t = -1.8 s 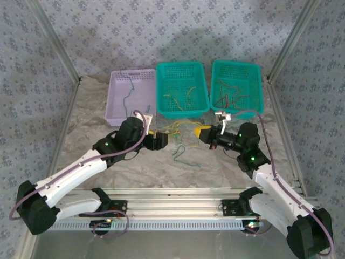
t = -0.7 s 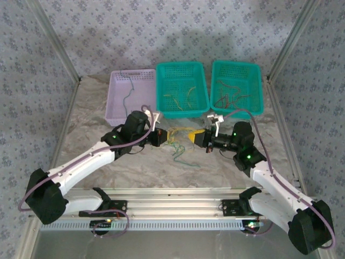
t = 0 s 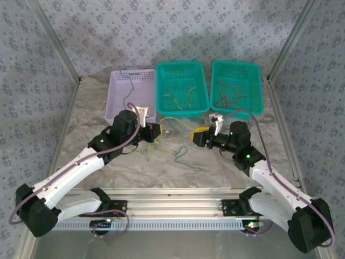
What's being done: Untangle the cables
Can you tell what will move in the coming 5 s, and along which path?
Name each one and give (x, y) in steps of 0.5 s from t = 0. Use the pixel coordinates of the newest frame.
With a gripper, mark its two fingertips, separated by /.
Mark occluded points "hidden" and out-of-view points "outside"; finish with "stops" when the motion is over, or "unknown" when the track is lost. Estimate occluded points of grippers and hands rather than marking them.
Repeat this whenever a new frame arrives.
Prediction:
yellow cable: (169, 125) (161, 111) (144, 97) (130, 84) (125, 76) (134, 73) (142, 71) (144, 68) (147, 65) (150, 64) (153, 64)
yellow cable: (152, 146) (152, 139) (149, 140) (146, 145) (142, 150) (139, 154) (137, 157) stops
yellow-green cable: (163, 145) (163, 139) (161, 140) (157, 145) (153, 152) (149, 159) (146, 165) stops
robot's left gripper: (161, 127)/(161, 127) (151, 113)/(151, 113) (132, 100)/(132, 100) (117, 81)/(117, 81) (115, 69)/(115, 69) (123, 68)/(123, 68) (130, 57)/(130, 57) (130, 52)/(130, 52) (137, 50)/(137, 50) (144, 46)/(144, 46) (144, 50)/(144, 50)
robot's right gripper: (190, 134)/(195, 131) (178, 143)/(183, 140) (174, 143)/(181, 140) (167, 145)/(173, 142) (165, 147)/(171, 144) (153, 154)/(159, 151) (152, 154)/(157, 152) (153, 153)/(159, 151) (152, 156)/(158, 153) (152, 156)/(158, 152) (149, 152)/(153, 149)

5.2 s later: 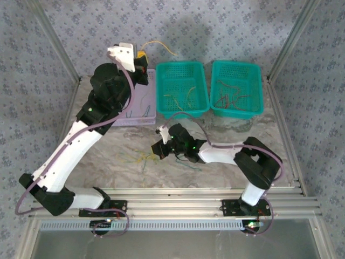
yellow cable: (151, 66) (168, 96) (176, 109) (178, 112) (177, 113) (175, 114) (174, 114) (171, 115) stops
yellow cable: (136, 156) (163, 136) (175, 132) (172, 133) (169, 132) (168, 133) (170, 130) (168, 135) (169, 133) (166, 133) (165, 134)
yellow-green cable: (146, 163) (166, 141) (176, 137) (170, 145) (165, 149) (162, 152) (172, 144) (164, 149) (169, 146) (168, 148) (169, 150)
robot's left gripper: (143, 53)/(143, 53) (135, 81)/(151, 82) (143, 116)/(158, 115) (145, 132)/(157, 129) (149, 129)/(159, 126) (153, 130)/(161, 126) (155, 131)/(160, 127) (156, 130)/(160, 127) (156, 131)/(159, 128) stops
robot's right gripper: (151, 147)/(151, 147) (171, 115)/(171, 115) (174, 112)/(174, 112) (176, 110)/(176, 110) (172, 113)/(172, 113) (171, 114)/(171, 114) (168, 115)/(168, 115) (165, 116)/(165, 116) stops

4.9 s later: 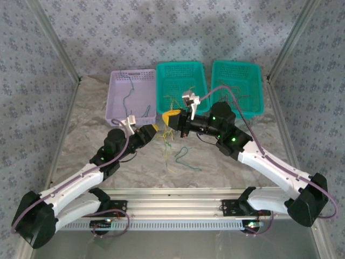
yellow cable: (170, 117) (170, 115) (170, 114) (170, 113) (170, 113) (180, 110) (196, 106) (212, 102) (208, 92) (195, 84) (187, 91)
yellow cable: (165, 134) (164, 133) (165, 134) (166, 133) (166, 133) (159, 133) (148, 134) (137, 135) (139, 137) (150, 139) (156, 140)
yellow-green cable: (168, 151) (172, 147) (169, 149) (171, 149) (172, 149) (171, 152) (168, 159) (166, 166) (164, 168) stops
robot's left gripper: (154, 130)/(157, 127) (154, 131)/(157, 127) (152, 133)/(156, 128) (153, 134)/(156, 130) (154, 132)/(155, 131) (152, 133)/(152, 133) (133, 128)/(133, 128) (124, 128)/(124, 128) (129, 131)/(129, 131) (141, 132)/(141, 132) (150, 134)/(150, 134)
robot's right gripper: (163, 116)/(163, 116) (164, 114)/(164, 114) (164, 113)/(165, 112) (163, 111)/(163, 111) (161, 110)/(162, 110) (166, 108)/(167, 108) (204, 103)/(204, 103) (228, 100)/(228, 100) (218, 90)/(218, 90) (195, 58)/(195, 58) (181, 80)/(181, 80)

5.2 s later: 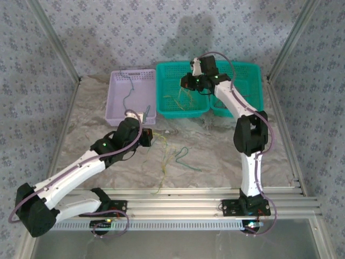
yellow cable: (157, 141) (165, 124) (172, 107) (177, 101) (181, 98) (185, 96) (184, 94) stops
robot's left gripper: (151, 132)/(151, 132) (153, 124)/(153, 124) (163, 102)/(163, 102) (174, 78)/(174, 78) (184, 80)/(184, 80) (179, 87)/(186, 88) (178, 74)/(194, 77) (166, 66)/(187, 69) (153, 86)/(175, 89) (129, 104)/(151, 106) (124, 119)/(146, 120)
robot's right gripper: (181, 84)/(181, 84) (179, 82)/(187, 84) (195, 89)/(205, 89) (206, 115)/(222, 114) (211, 129)/(228, 128) (211, 131)/(229, 130) (204, 136)/(222, 134) (195, 143)/(212, 140) (185, 151)/(198, 149) (183, 151)/(192, 149) (184, 151)/(188, 150)

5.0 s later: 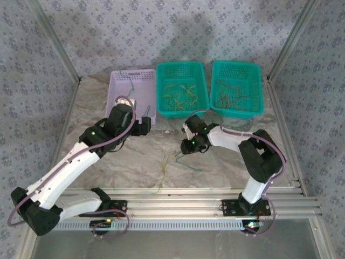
green cable: (184, 159) (187, 157) (189, 155) (174, 122) (152, 112) (140, 105) (140, 106) (146, 109) stops
robot's left gripper: (124, 119)/(146, 120) (124, 122)/(145, 123) (117, 123)/(139, 124) (108, 127)/(130, 125) (104, 128)/(126, 125) stops
robot's right gripper: (184, 151)/(188, 150) (186, 150)/(187, 150) (195, 143)/(195, 143) (177, 105)/(177, 105) (143, 99)/(143, 99) (147, 95)/(147, 95) (145, 98)/(145, 98) (147, 99)/(149, 99) (144, 98)/(153, 96) (151, 114)/(162, 109) (169, 148)/(180, 142)

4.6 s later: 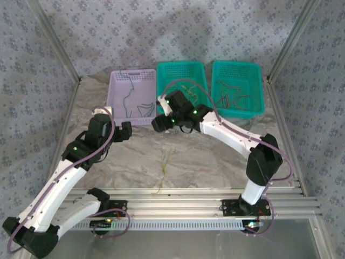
yellow-green cable: (164, 168) (164, 168) (164, 168) (164, 168) (181, 141) (198, 113) (203, 99) (200, 92) (197, 86) (193, 87) (188, 93)
robot's right gripper: (155, 124)/(166, 118) (169, 149)/(180, 143) (171, 150)/(179, 146) (173, 150)/(174, 149) (178, 140)/(178, 140) (206, 104)/(206, 104) (240, 86)/(240, 86) (256, 79)/(256, 79) (234, 74)/(234, 74) (202, 80)/(202, 80) (194, 87)/(194, 87)

